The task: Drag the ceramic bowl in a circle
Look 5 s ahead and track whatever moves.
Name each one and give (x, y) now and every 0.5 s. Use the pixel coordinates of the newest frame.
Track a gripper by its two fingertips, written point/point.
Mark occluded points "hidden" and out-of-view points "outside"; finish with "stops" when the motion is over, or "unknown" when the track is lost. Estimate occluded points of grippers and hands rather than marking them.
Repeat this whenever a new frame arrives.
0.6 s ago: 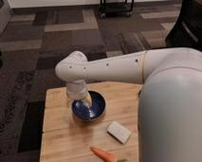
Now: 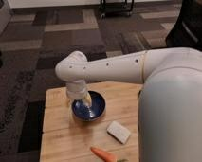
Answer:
robot's right gripper: (72, 106)/(91, 104) (72, 106)/(91, 104) (72, 106)/(91, 104) (72, 106)/(91, 104) (72, 106)/(91, 104) (72, 106)/(91, 104) (70, 103)/(89, 99) (70, 98)/(87, 93) (76, 92)/(92, 89) (87, 86)/(103, 84) (100, 92)/(117, 93)

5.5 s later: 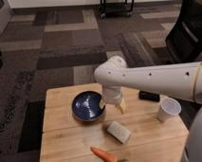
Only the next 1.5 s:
robot's right gripper: (105, 106)/(124, 110) (85, 121)/(106, 119) (63, 117)/(83, 110) (68, 102)/(85, 95)

